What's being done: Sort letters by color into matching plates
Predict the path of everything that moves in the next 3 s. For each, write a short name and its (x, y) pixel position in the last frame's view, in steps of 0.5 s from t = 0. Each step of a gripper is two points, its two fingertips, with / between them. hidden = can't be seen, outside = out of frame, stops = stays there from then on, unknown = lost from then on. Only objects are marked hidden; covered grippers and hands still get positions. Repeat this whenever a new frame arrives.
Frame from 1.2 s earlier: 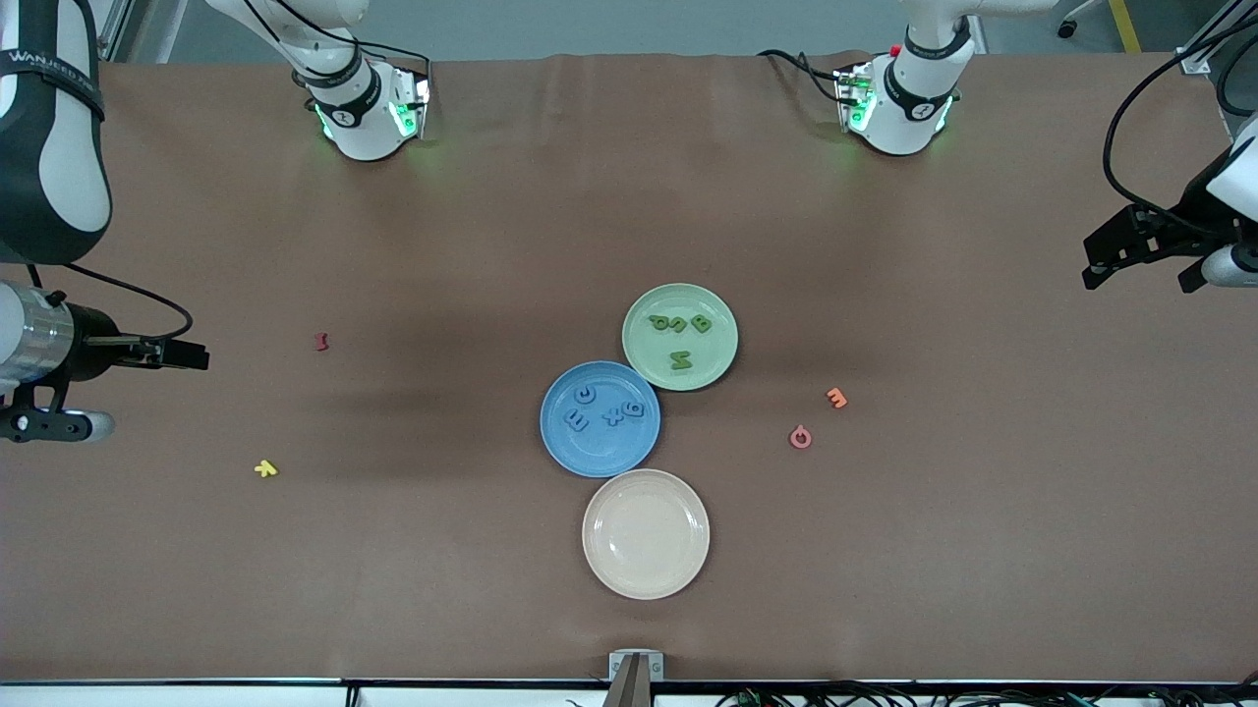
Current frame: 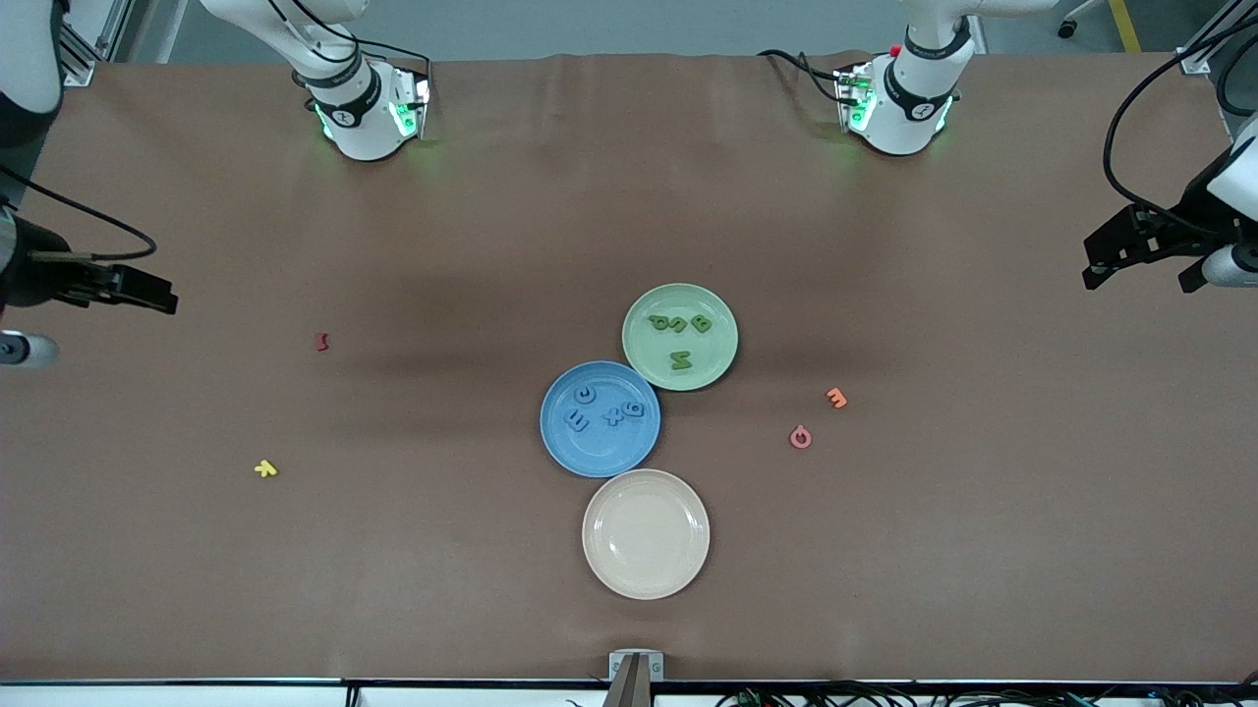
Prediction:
robot's right gripper: (94, 299)/(173, 305) (80, 274)/(159, 280) (45, 233)/(126, 234) (51, 212)/(131, 214) (68, 216)/(146, 217) stops

